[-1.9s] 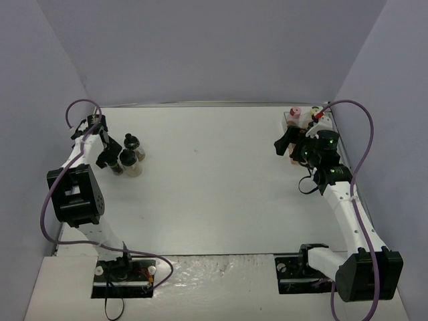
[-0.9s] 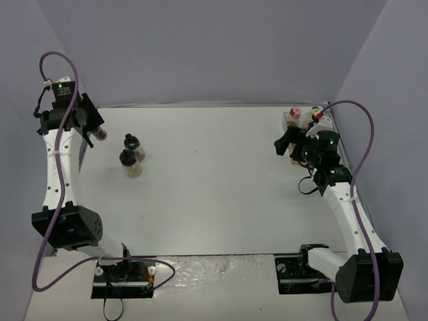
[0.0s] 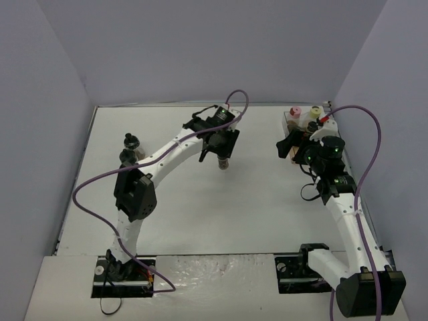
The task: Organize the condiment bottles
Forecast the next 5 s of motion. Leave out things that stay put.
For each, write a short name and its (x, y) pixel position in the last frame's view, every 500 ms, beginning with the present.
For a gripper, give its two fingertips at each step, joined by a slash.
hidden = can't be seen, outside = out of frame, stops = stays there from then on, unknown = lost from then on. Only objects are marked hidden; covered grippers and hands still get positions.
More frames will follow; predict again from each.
small black-capped spice jar: (223, 159) (229, 169) (229, 169) (229, 169) hidden hidden hidden hidden hidden hidden hidden
robot's left gripper: (223, 153)/(230, 155) (230, 164)/(236, 167) (225, 162)/(241, 168) (198, 139)/(221, 144) (150, 160)/(175, 162) (146, 160)/(170, 162) (144, 159)/(167, 159) (144, 159)/(167, 159) (143, 159)/(167, 159) (141, 159)/(165, 158) (126, 163)/(151, 158)
robot's right gripper: (277, 144)/(298, 148) (276, 149)/(297, 152) (276, 149)/(297, 152) (259, 155)/(280, 154) (220, 174)/(237, 164) (221, 172)/(230, 166) (246, 151)/(254, 149) (297, 119)/(305, 121) (293, 128)/(300, 129) (290, 129)/(301, 132) (289, 122)/(308, 128)

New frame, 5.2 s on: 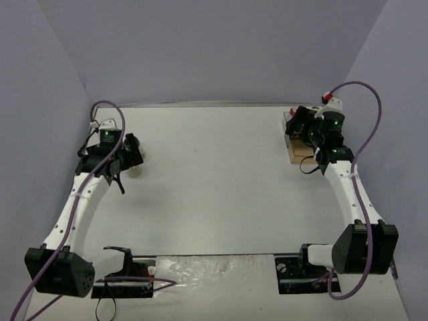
black-capped bottle of pale powder: (131, 163) (131, 163) (133, 164) (163, 167) (222, 168) (228, 171) (228, 171) (228, 171) (228, 171) hidden hidden
robot's left gripper: (113, 166)/(137, 158) (117, 157)/(139, 149) (122, 162)/(137, 156) (166, 165)/(179, 164) (224, 164)/(236, 168) (217, 159)/(238, 166) (154, 142)/(180, 143) (139, 159)/(164, 160) (137, 158)/(162, 159) stops
robot's right gripper: (287, 124)/(308, 129) (280, 135)/(300, 140) (280, 135)/(301, 139) (279, 134)/(300, 138) (268, 139)/(290, 140) (270, 144)/(292, 144) (235, 164)/(255, 155) (217, 172)/(235, 161) (223, 168)/(234, 162) (296, 132)/(311, 135) (319, 135)/(332, 140)

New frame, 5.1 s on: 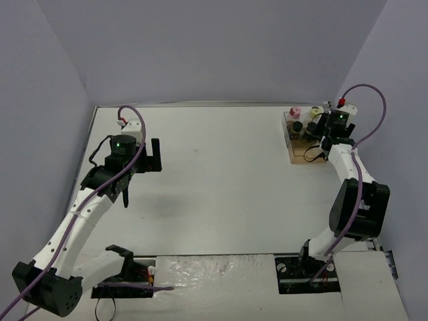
black-capped bottle of brown powder: hidden hidden hidden hidden (134, 148) (137, 148) (186, 160) (224, 174) (227, 177) (227, 177) (241, 168)
robot's left gripper: (135, 158)/(160, 158) (135, 158)/(160, 158) (133, 158)/(158, 158) (120, 162)/(144, 156) (121, 148)/(142, 140) (126, 146)/(138, 142) (188, 152)/(200, 154) (219, 167)/(238, 175) (179, 131)/(203, 132) (123, 152)/(149, 149) (122, 153)/(148, 150)
robot's right gripper: (319, 134)/(332, 139) (319, 136)/(331, 141) (316, 137)/(331, 144) (320, 119)/(343, 130) (308, 123)/(330, 132) (303, 126)/(325, 134) (276, 131)/(298, 132) (260, 145)/(281, 142) (245, 153)/(266, 145) (216, 178)/(232, 165) (219, 177)/(229, 170)

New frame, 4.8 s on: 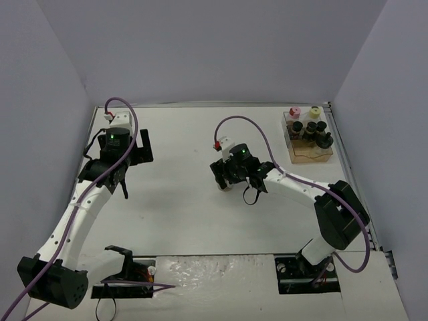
black-capped bottle of brown powder: (227, 177) (257, 159) (306, 141) (307, 141) (306, 142) stops
robot's left gripper: (123, 153)/(148, 150) (122, 153)/(148, 150) (123, 153)/(148, 150) (123, 153)/(148, 150) (123, 153)/(149, 150) (123, 153)/(148, 150) (123, 153)/(148, 150) (121, 153)/(146, 149) (120, 151)/(146, 148) (115, 148)/(142, 145) (117, 159)/(143, 157)
robot's right gripper: (216, 180)/(229, 170) (231, 170)/(242, 164) (304, 133)/(318, 137) (302, 133)/(315, 138) (302, 129)/(315, 134) (302, 139)/(315, 144) (299, 143)/(311, 148) (299, 137)/(318, 145) (318, 124)/(344, 134) (314, 157)/(343, 162) (312, 171)/(340, 175)

